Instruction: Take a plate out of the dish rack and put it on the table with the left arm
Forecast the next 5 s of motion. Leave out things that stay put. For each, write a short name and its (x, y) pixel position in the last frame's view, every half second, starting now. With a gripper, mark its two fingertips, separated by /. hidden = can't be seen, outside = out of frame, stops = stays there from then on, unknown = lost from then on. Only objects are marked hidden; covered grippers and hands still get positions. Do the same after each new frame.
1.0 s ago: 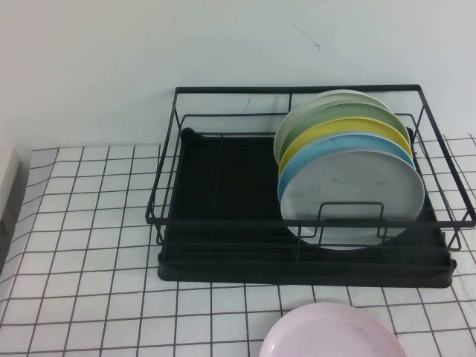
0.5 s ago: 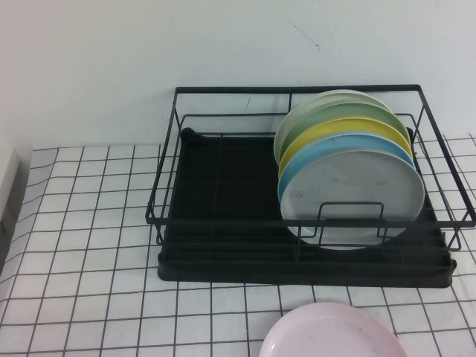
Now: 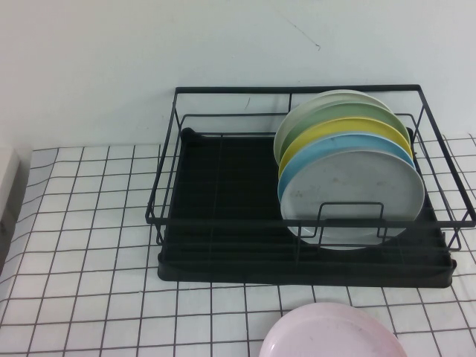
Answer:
grey plate: (352, 199) (352, 199) (352, 199) (352, 199) (352, 199) (352, 199) (352, 199) (353, 199) (353, 195) (359, 165) (362, 171)
robot's left gripper: outside outside outside (75, 245)/(75, 245) (209, 161)/(209, 161) (303, 151)/(311, 172) (321, 151)/(328, 177) (322, 159)/(329, 184) (325, 166)/(329, 178) (330, 113)/(333, 120) (301, 126)/(306, 131)

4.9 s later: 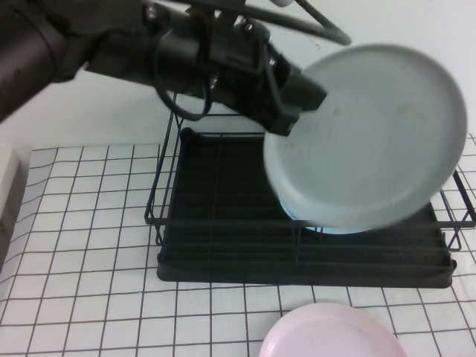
grey plate: (365, 137) (347, 308) (347, 326) (344, 341) (337, 352) (334, 356) stops
robot's left gripper: (313, 92)/(318, 97) (306, 255)/(311, 260) (306, 296)/(311, 301) (306, 301)/(314, 307) (275, 290)/(294, 313) (296, 222)/(296, 223) (223, 211)/(224, 211) (168, 275)/(169, 275) (102, 276)/(102, 276) outside outside

